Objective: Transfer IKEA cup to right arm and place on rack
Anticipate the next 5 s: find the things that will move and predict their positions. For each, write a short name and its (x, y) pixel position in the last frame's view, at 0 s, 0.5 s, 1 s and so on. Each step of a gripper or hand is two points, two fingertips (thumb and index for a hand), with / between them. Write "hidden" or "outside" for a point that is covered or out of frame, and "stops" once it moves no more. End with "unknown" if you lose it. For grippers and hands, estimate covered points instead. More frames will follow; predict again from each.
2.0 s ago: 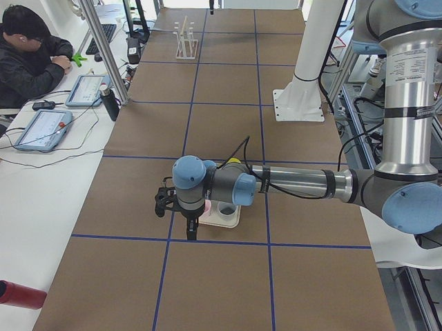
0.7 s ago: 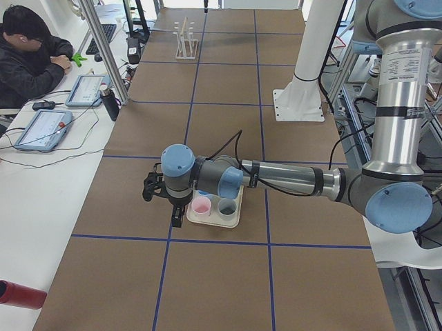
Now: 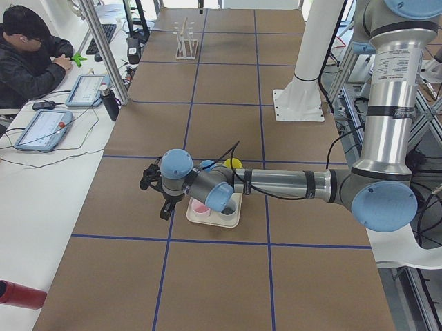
pink cup: (202, 208) (202, 208) (202, 208) (202, 208) (202, 208) (200, 208) (197, 208) (194, 208) (166, 190) (141, 169) (151, 135)
robot's left gripper: (168, 214)/(179, 193) (177, 223)/(187, 202) (185, 220)/(194, 200) (190, 218)/(197, 201) (194, 218)/(200, 206) (198, 219)/(203, 208) (202, 215)/(203, 212) (194, 214)/(194, 214) (164, 211)/(165, 211) (143, 174)/(143, 174) (150, 139)/(150, 138)
robot's right gripper: (202, 15)/(201, 10) (202, 19)/(201, 14) (201, 19)/(200, 14) (200, 19)/(199, 14) (197, 18)/(196, 14) (195, 21)/(194, 17) (192, 22)/(191, 18) (188, 22)/(187, 18) (186, 28)/(185, 24) (182, 36)/(184, 33) (180, 40)/(184, 42)

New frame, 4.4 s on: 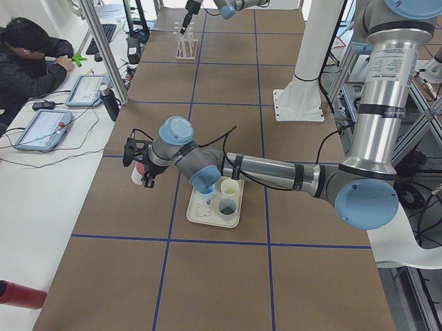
pink cup: (139, 174) (150, 140) (160, 106) (169, 76) (174, 65) (179, 56) (183, 54) (187, 52) (189, 50) stops
person's right hand: (69, 58)/(74, 64) (69, 57)/(74, 63) (69, 57)/(74, 62) (67, 57)/(71, 62) (50, 64)/(54, 68) (35, 70)/(38, 74) (30, 75)/(31, 80) (26, 80)/(24, 86) (23, 83)/(19, 90) stops
robot's left gripper: (144, 181)/(144, 180) (148, 144)/(148, 144) (159, 107)/(159, 106) (175, 84)/(175, 84) (179, 70)/(179, 70) (186, 62)/(185, 62) (189, 59)/(189, 59) (193, 58)/(193, 58) (196, 56)/(196, 56) stops
robot's right gripper: (183, 35)/(184, 32) (180, 39)/(184, 40) (177, 47)/(183, 54) (178, 45)/(183, 56) (180, 42)/(186, 55) (183, 40)/(188, 56) (185, 41)/(190, 57) (186, 41)/(190, 57) (186, 42)/(191, 57) (186, 42)/(191, 58) (186, 45)/(189, 58)

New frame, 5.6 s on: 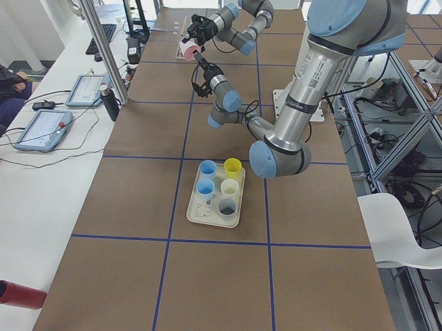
pink cup: (189, 49) (187, 39) (186, 29) (184, 19) (193, 11) (195, 10) (194, 12) (193, 13) (192, 17) (192, 22) (191, 26)
robot's left gripper: (201, 59)/(195, 52) (201, 63)/(193, 50) (186, 69)/(181, 51) (178, 85)/(176, 65) (179, 91)/(178, 71) (180, 92)/(178, 72) (180, 93)/(179, 73) (180, 94)/(179, 74) (181, 96)/(179, 76) stops
robot's right gripper: (184, 44)/(187, 56) (173, 35)/(176, 47) (168, 31)/(172, 37) (177, 20)/(182, 18) (191, 14)/(194, 8) (194, 13)/(196, 7) (192, 16)/(194, 10) (191, 17)/(193, 11) (190, 18)/(192, 12) (189, 20)/(191, 14) (191, 23)/(193, 14)

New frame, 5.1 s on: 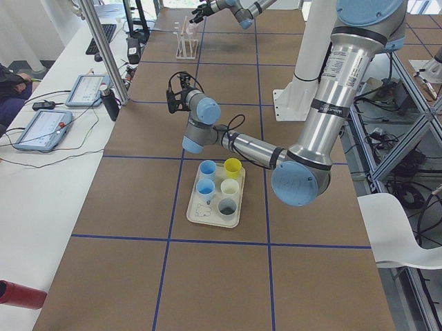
robot's left gripper: (182, 97)/(180, 77) (183, 98)/(182, 77) (179, 120)/(182, 98) (173, 139)/(178, 117) (155, 151)/(163, 131) (168, 184)/(177, 166) (190, 195)/(198, 178) (193, 204)/(203, 187) (194, 204)/(203, 190) (196, 202)/(203, 191) (198, 201)/(205, 191)
robot's right gripper: (191, 23)/(193, 15) (191, 18)/(192, 12) (195, 15)/(195, 12) (196, 15)/(197, 15) (192, 16)/(194, 19) (191, 20)/(194, 24) stops

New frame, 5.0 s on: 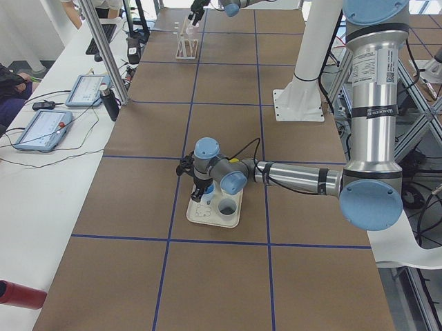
light blue cup: (205, 190) (190, 186) (174, 182) (159, 177) (157, 145) (157, 108) (165, 88) (174, 71) (182, 62) (189, 57) (195, 54)
robot's left gripper: (198, 201)/(205, 191) (202, 197)/(203, 196) (189, 202)/(189, 202) (159, 187)/(160, 186) (150, 143)/(150, 142) (161, 112)/(160, 111) (170, 96)/(170, 95) (179, 78)/(179, 77) (188, 67)/(187, 66) (194, 63)/(193, 62) (200, 59)/(199, 59)
robot's right gripper: (190, 21)/(194, 27) (190, 21)/(194, 27) (190, 21)/(194, 27) (189, 21)/(193, 27) (187, 23)/(192, 31) (185, 24)/(191, 35) (192, 30)/(197, 45) (196, 37)/(201, 52) (194, 37)/(198, 52) stops

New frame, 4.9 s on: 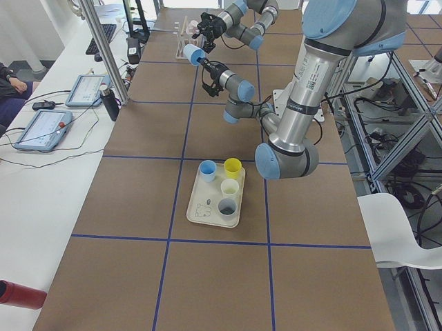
light blue cup: (194, 54) (198, 53) (201, 51) (203, 50) (205, 49) (204, 48) (201, 45) (192, 37) (180, 26) (179, 20) (177, 14)
robot's left gripper: (198, 60)/(198, 60) (203, 59)/(203, 58) (206, 56)/(205, 56) (208, 56)/(208, 56) (210, 55)/(210, 55) (213, 54)/(211, 51) (217, 56)/(210, 46) (217, 57)/(210, 46) (216, 55)/(210, 42) (211, 59)/(208, 43) (209, 65)/(207, 48)
robot's right gripper: (194, 40)/(198, 55) (194, 41)/(199, 56) (195, 42)/(200, 57) (195, 43)/(200, 58) (195, 44)/(200, 57) (194, 46)/(197, 56) (192, 44)/(195, 54) (181, 32)/(184, 43) (164, 19)/(168, 29) (159, 17)/(162, 21) (163, 8)/(166, 6)

